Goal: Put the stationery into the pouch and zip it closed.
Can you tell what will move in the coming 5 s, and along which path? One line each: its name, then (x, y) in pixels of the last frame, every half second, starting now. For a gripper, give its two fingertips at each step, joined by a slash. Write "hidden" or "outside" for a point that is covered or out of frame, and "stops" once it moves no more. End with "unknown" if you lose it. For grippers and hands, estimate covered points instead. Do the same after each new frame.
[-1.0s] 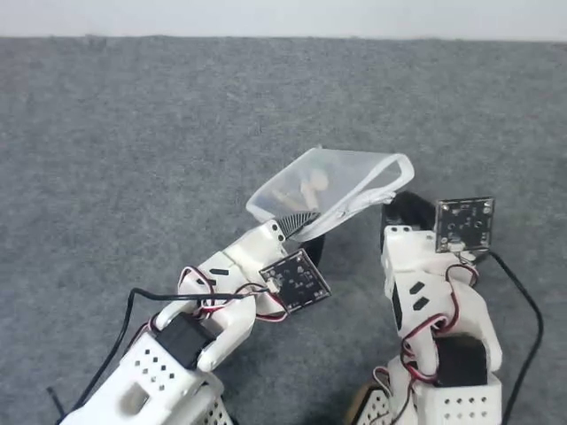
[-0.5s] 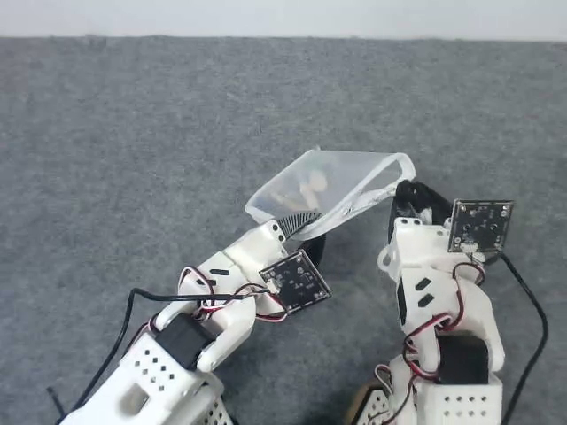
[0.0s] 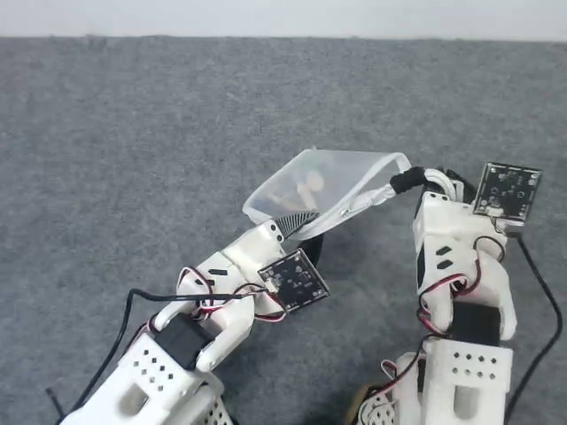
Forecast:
translucent mesh zipper pouch: (324, 189) (325, 189) (325, 190) (324, 190) (326, 191) (325, 190) (325, 191) (326, 193) (327, 196) (329, 214) (330, 233)
left gripper: (319, 212)/(322, 217) (320, 213)/(323, 218) (320, 214)/(323, 218) (320, 214)/(323, 219) (320, 216)/(324, 220) (317, 215)/(321, 220) (312, 215)/(323, 225) (301, 213)/(329, 237) (289, 212)/(336, 250) (282, 211)/(332, 250) (275, 210)/(328, 250)
right gripper: (437, 169)/(443, 168) (455, 172)/(460, 170) (463, 170)/(469, 169) (472, 169)/(477, 168) (495, 168)/(501, 168) (500, 175)/(505, 176) (468, 186)/(482, 188) (435, 199)/(470, 203) (401, 212)/(457, 218) (398, 212)/(456, 217) (394, 212)/(455, 216)

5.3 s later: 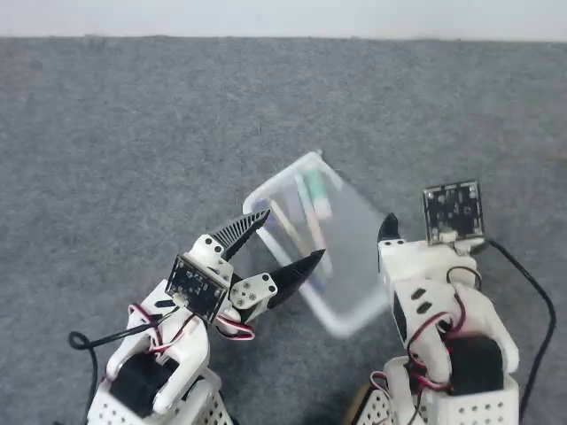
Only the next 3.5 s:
left gripper: (270, 210)/(325, 250) (249, 200)/(280, 220) (187, 187)/(192, 189) (165, 220)/(171, 220) (170, 240)/(176, 241) (175, 257)/(181, 258) stops
right gripper: (392, 212)/(455, 215) (391, 212)/(425, 214) (390, 214)/(396, 214) (401, 254)/(408, 254) (408, 273)/(414, 274) (414, 289)/(420, 290) stops

